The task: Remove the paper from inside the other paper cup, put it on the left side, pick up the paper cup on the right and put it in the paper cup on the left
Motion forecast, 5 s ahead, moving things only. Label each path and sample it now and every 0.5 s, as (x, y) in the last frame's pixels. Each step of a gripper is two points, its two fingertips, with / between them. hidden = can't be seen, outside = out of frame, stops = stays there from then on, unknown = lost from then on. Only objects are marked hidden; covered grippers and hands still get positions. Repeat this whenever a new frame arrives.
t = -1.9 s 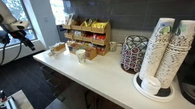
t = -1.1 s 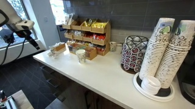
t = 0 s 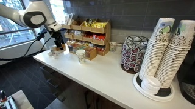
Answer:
patterned paper cup: (81, 56) (81, 56) (81, 56) (81, 56) (81, 56) (82, 55) (83, 54) (84, 53) (83, 48) (80, 41) (77, 43)
gripper: (63, 50)/(64, 44) (62, 50)/(64, 44) (66, 53)/(70, 48) (72, 54)/(76, 49) (76, 55)/(79, 52) (77, 55)/(79, 53) (79, 53)/(79, 53) (80, 50)/(80, 50) (81, 48)/(81, 47) (78, 40)/(78, 40) (70, 39)/(70, 39)

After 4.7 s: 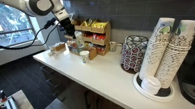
patterned paper cup: (79, 39) (75, 45) (72, 50) (69, 54) (69, 55) stops
patterned paper cup: (85, 57) (85, 57) (85, 57) (85, 57) (85, 57) (85, 57) (85, 56) (85, 56) (85, 56) (84, 47) (77, 40)
gripper: (75, 39)/(76, 39) (69, 40)/(69, 40) (67, 49)/(67, 49) (68, 53)/(68, 53) (70, 51)/(71, 47) (74, 52)/(78, 47) (76, 56)/(81, 51) (80, 58)/(82, 55) (82, 55)/(82, 55) (81, 46)/(81, 46) (75, 41)/(75, 40)

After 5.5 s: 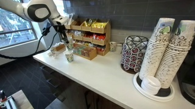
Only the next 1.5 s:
patterned paper cup: (69, 44) (69, 47) (69, 51) (69, 55)
gripper: (68, 43)/(68, 43) (67, 45)/(67, 44) (66, 46)/(66, 46) (67, 47)/(66, 44)

